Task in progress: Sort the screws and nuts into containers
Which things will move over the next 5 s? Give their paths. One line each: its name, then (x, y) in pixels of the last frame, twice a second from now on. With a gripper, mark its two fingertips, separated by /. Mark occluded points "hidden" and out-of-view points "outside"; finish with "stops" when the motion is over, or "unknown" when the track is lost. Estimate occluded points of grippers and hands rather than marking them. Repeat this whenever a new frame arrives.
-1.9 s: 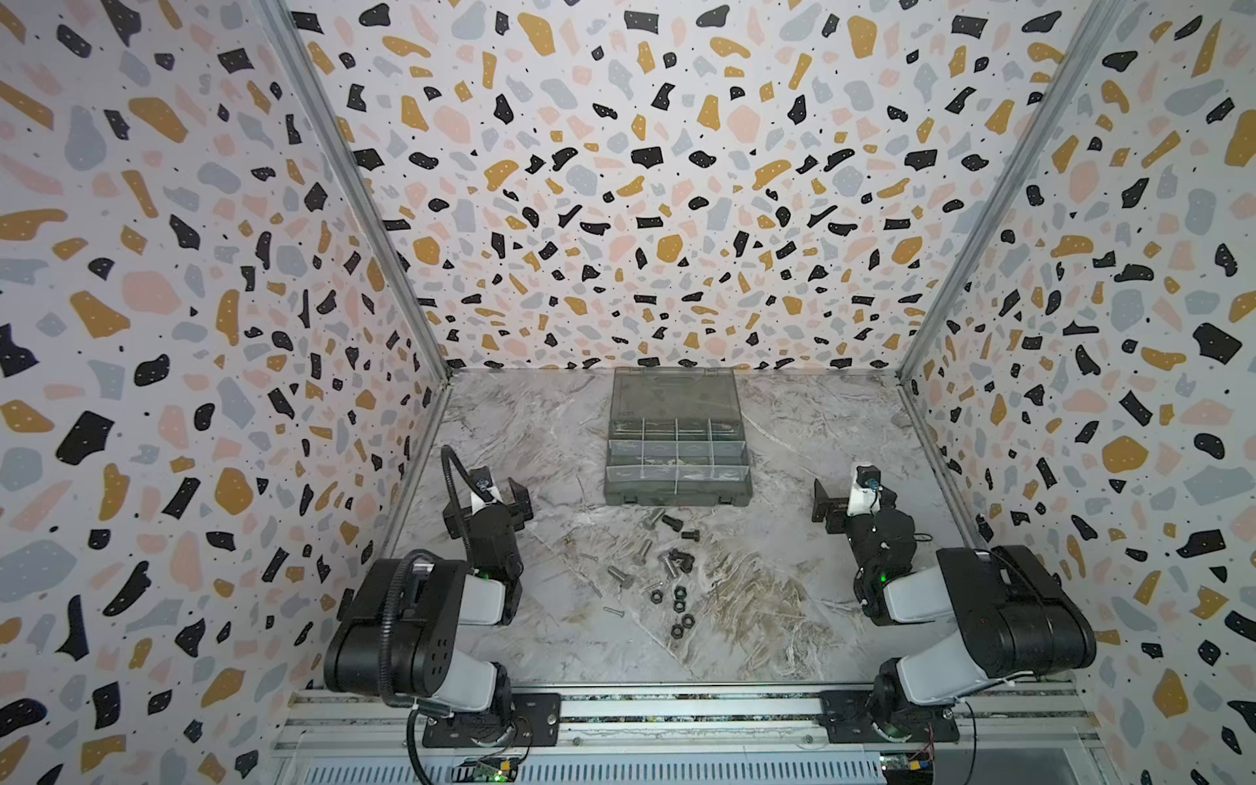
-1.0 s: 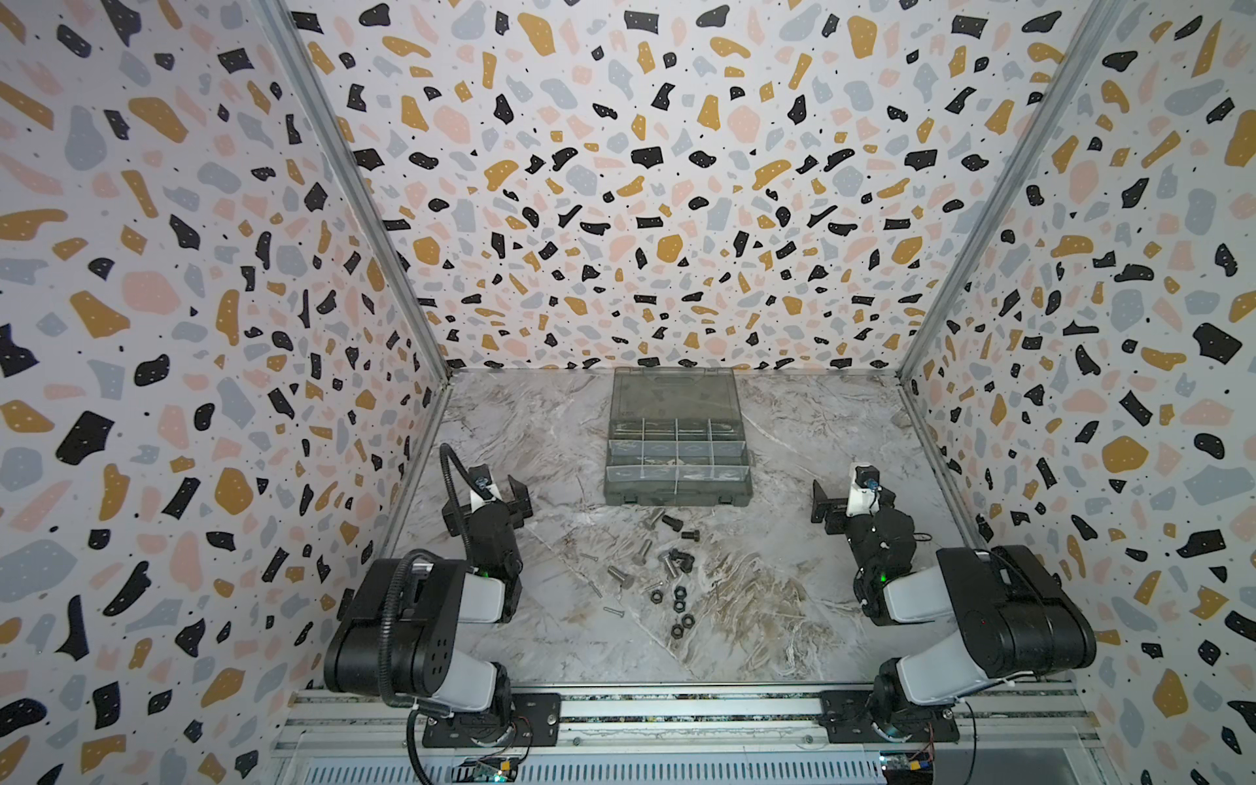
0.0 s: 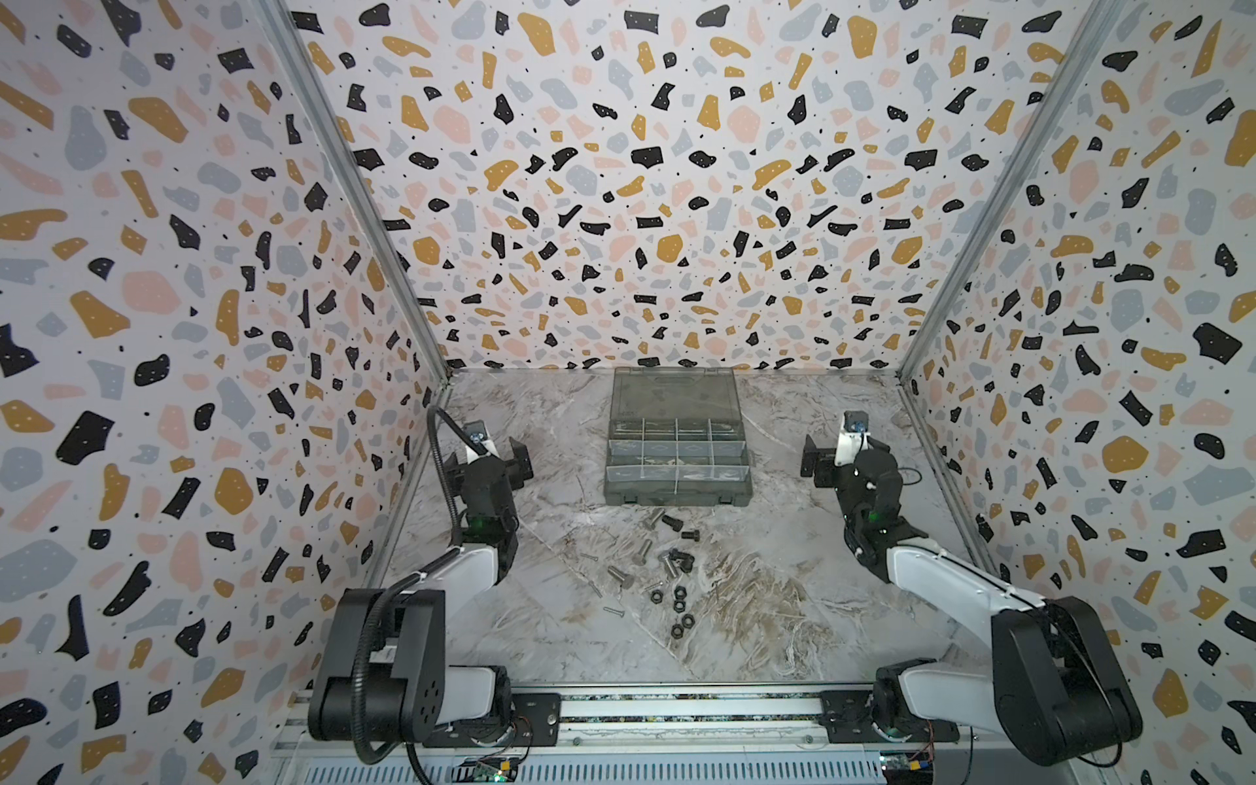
robot's left gripper: (456, 456)/(508, 441) (513, 443)/(564, 436) (596, 480)/(645, 494) (610, 509)/(661, 533) (596, 516)/(648, 539) (594, 521)/(646, 545) (593, 522)/(645, 546) (590, 521)/(642, 544) (597, 507)/(650, 530) (601, 483)/(655, 503) (586, 470)/(639, 486)
robot's right gripper: (811, 437)/(863, 437) (788, 450)/(825, 454) (766, 555)/(791, 559) (749, 599)/(771, 604) (743, 601)/(760, 606) (741, 599)/(752, 602) (748, 601)/(751, 601) (756, 585)/(757, 585) (753, 528)/(753, 528) (756, 481)/(757, 481) (742, 447)/(743, 447)

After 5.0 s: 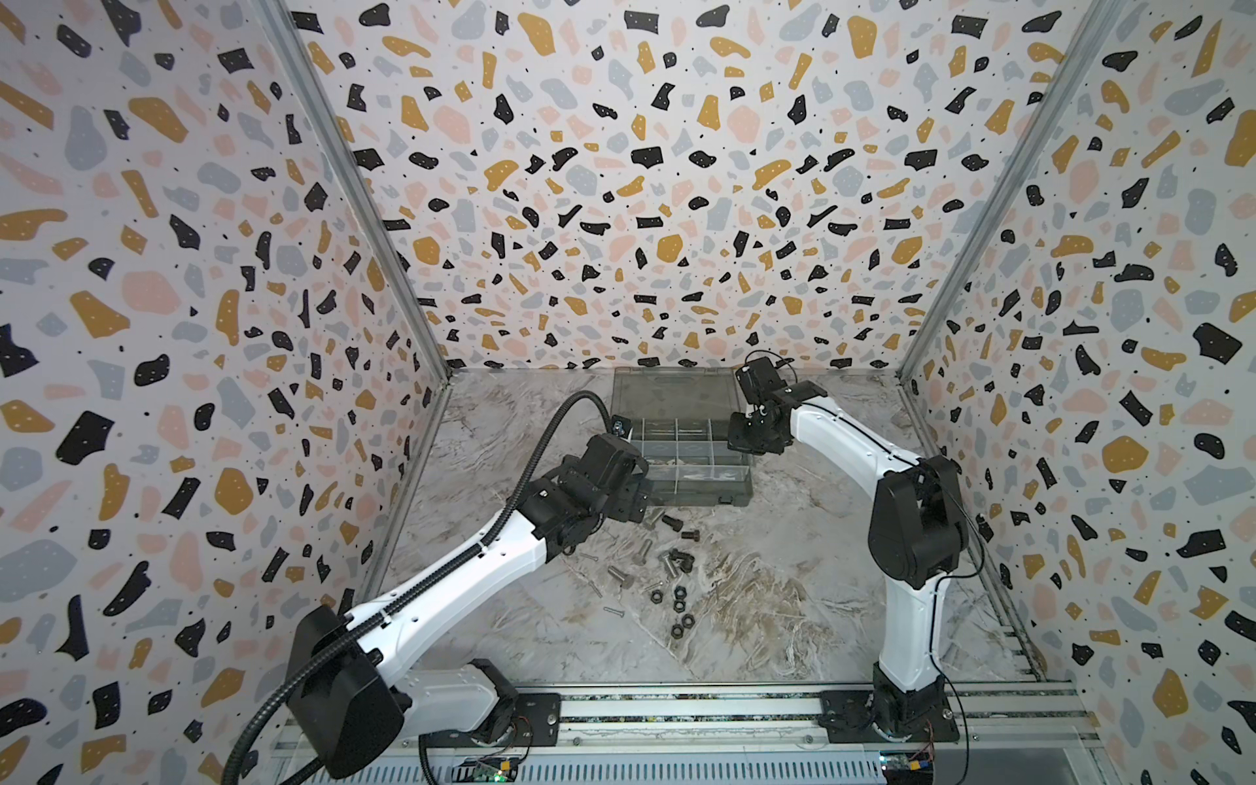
robot's left gripper: (586, 469)/(639, 486) (582, 467)/(634, 483) (581, 468)/(633, 482) (573, 476)/(627, 487) (569, 505)/(623, 513) (559, 512)/(613, 518) (554, 517)/(609, 523) (555, 516)/(610, 521) (573, 484)/(627, 493) (620, 439)/(672, 451) (626, 442)/(677, 455)
robot's right gripper: (742, 445)/(743, 445) (738, 449)/(738, 450) (725, 445)/(738, 447) (723, 511)/(733, 510) (723, 595)/(733, 593) (715, 594)/(725, 592) (712, 588)/(717, 587) (714, 583)/(715, 583) (721, 507)/(722, 507) (736, 454)/(737, 454) (735, 447)/(736, 447)

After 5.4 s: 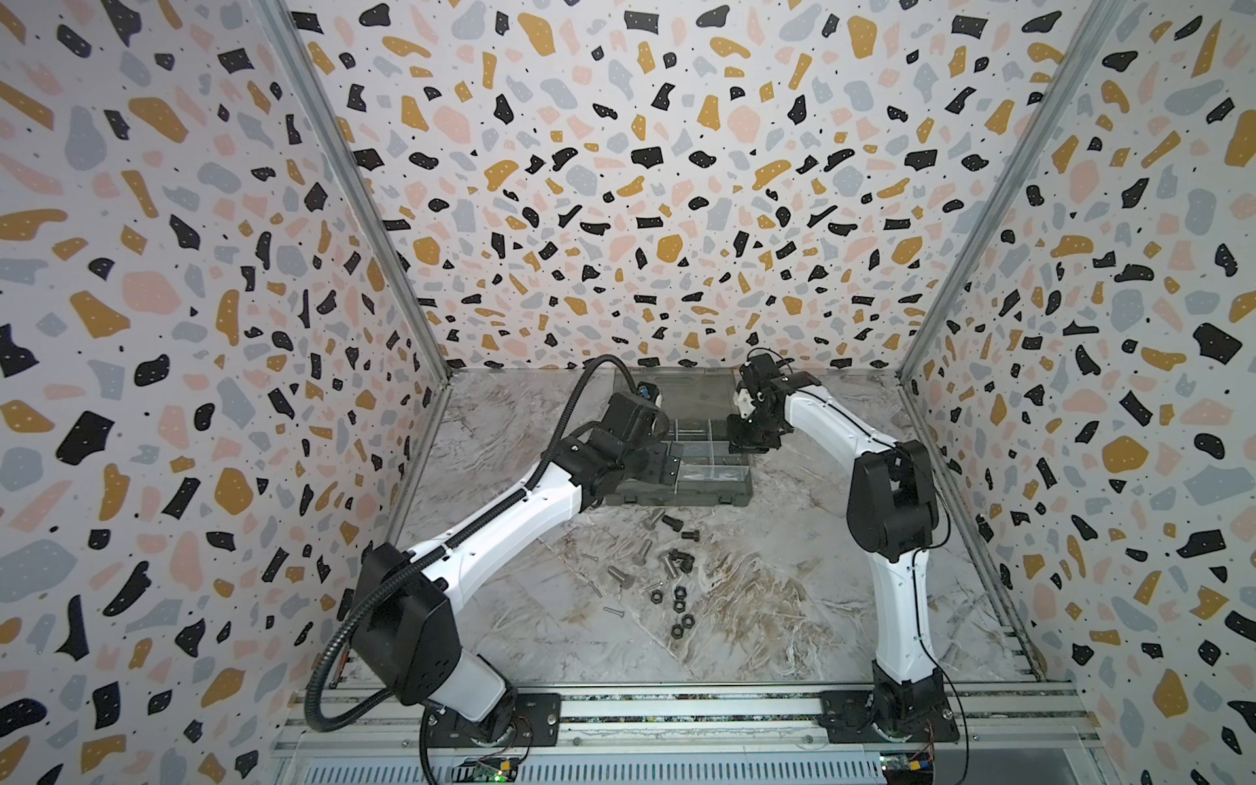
black bolt: (685, 563) (685, 563) (685, 563) (684, 564) (683, 565) (683, 565) (683, 565) (683, 565) (682, 562) (678, 531) (693, 461)
robot's left gripper: (626, 443)/(677, 456) (611, 468)/(661, 481) (590, 497)/(642, 504) (570, 504)/(624, 507) (567, 505)/(622, 507) (566, 507)/(621, 510) (566, 507)/(621, 510) (566, 507)/(621, 510) (569, 509)/(623, 513) (570, 509)/(624, 514) (589, 486)/(642, 495)
robot's right gripper: (729, 450)/(739, 450) (725, 500)/(735, 499) (700, 558)/(708, 555) (691, 565)/(701, 561) (686, 564)/(699, 559) (684, 564)/(699, 559) (683, 563)/(698, 557) (681, 569)/(693, 565) (679, 564)/(686, 561) (674, 534)/(679, 532) (693, 447)/(698, 446)

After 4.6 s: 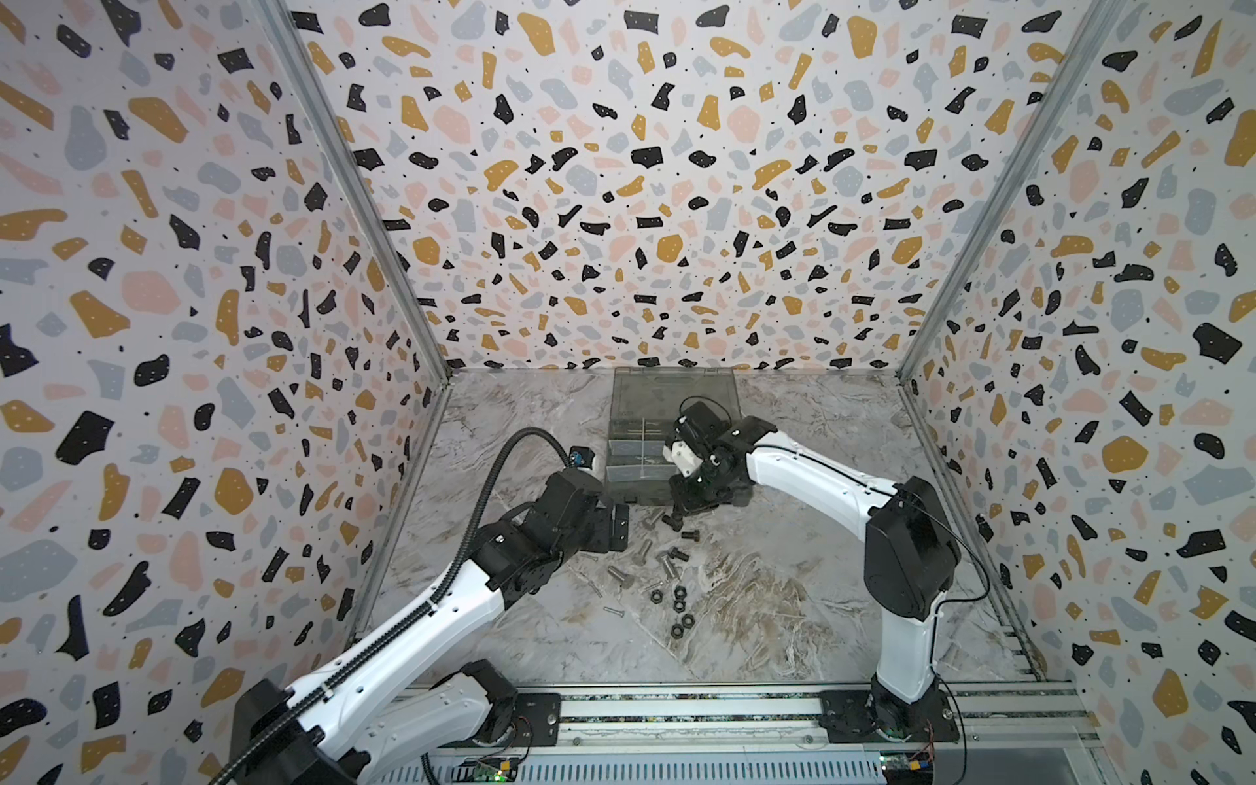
black bolt: (677, 516) (697, 447) (700, 447) hidden hidden hidden hidden hidden hidden hidden hidden
black bolt: (689, 534) (689, 534) (689, 534) (689, 534) (689, 534) (689, 534) (688, 535) (687, 537) (687, 538) (687, 529) (690, 483)
robot's left gripper: (572, 508)/(626, 514) (593, 483)/(646, 492) (604, 482)/(656, 493) (605, 489)/(656, 500) (614, 516)/(665, 528) (607, 519)/(658, 529) (601, 521)/(654, 531) stops
robot's right gripper: (676, 512)/(681, 511) (693, 446)/(698, 446) (695, 453)/(705, 453) (700, 478)/(714, 476) (687, 539)/(706, 533) (683, 545)/(703, 539) (675, 538)/(692, 534) (672, 541)/(691, 535) (675, 547)/(693, 539) (678, 545)/(693, 539) (684, 490)/(700, 485)

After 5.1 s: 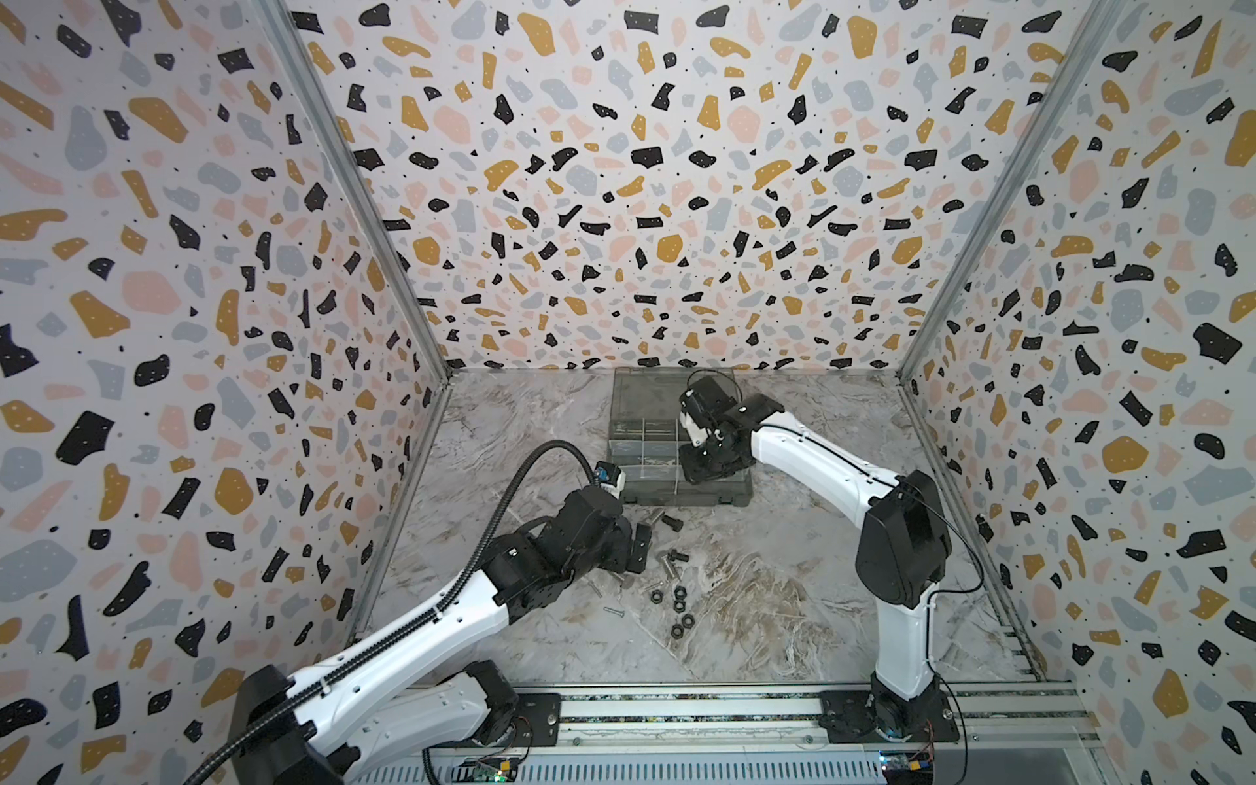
black bolt: (679, 555) (679, 555) (679, 555) (679, 555) (679, 555) (679, 555) (683, 555) (688, 511) (692, 467) hidden hidden
robot's left gripper: (596, 521)/(649, 533) (614, 500)/(666, 517) (616, 497)/(667, 515) (610, 505)/(661, 522) (593, 523)/(645, 536) (585, 527)/(637, 538) (584, 527)/(637, 538) (587, 525)/(640, 536) (607, 502)/(659, 516) stops
robot's right gripper: (687, 477)/(703, 473) (690, 458)/(705, 455) (688, 453)/(707, 450) (687, 501)/(706, 494) (671, 562)/(690, 554) (668, 559)/(685, 552) (677, 553)/(685, 550) (682, 514)/(691, 511) (685, 444)/(695, 442) (685, 447)/(699, 445) (680, 479)/(694, 473)

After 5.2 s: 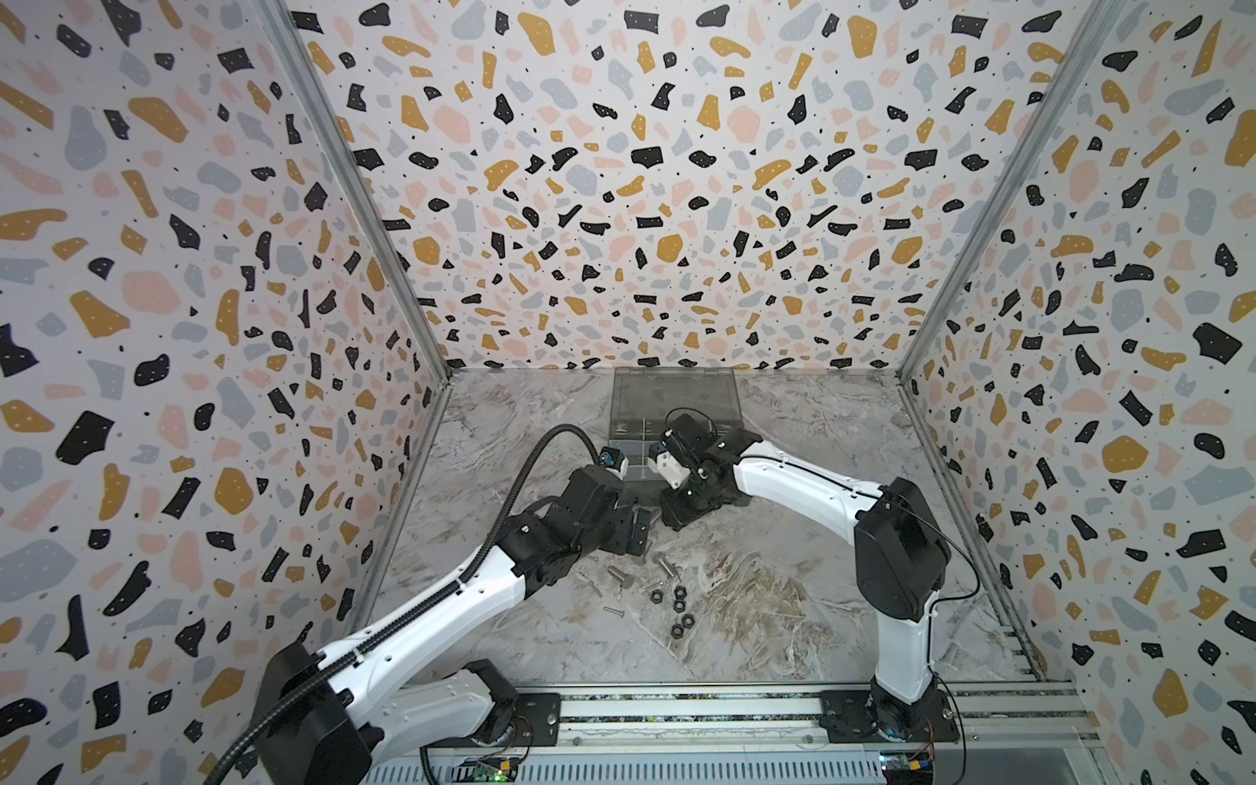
black bolt: (671, 522) (671, 522) (671, 522) (672, 522) (675, 494) (683, 454) (693, 451) hidden hidden hidden hidden
robot's left gripper: (596, 507)/(647, 520) (577, 519)/(630, 525) (574, 521)/(627, 526) (576, 522)/(630, 528) (578, 519)/(631, 526) (600, 490)/(652, 501) (612, 481)/(663, 495) (614, 483)/(664, 498) (596, 512)/(647, 523) (576, 527)/(629, 533) (572, 528)/(625, 533)
robot's right gripper: (665, 522)/(679, 514) (664, 530)/(681, 521) (669, 530)/(685, 523) (667, 527)/(675, 522) (672, 508)/(681, 503) (683, 448)/(693, 445) (693, 454)/(703, 452) (698, 448)/(710, 445) (692, 523)/(700, 519) (662, 553)/(676, 544) (659, 561)/(674, 551)

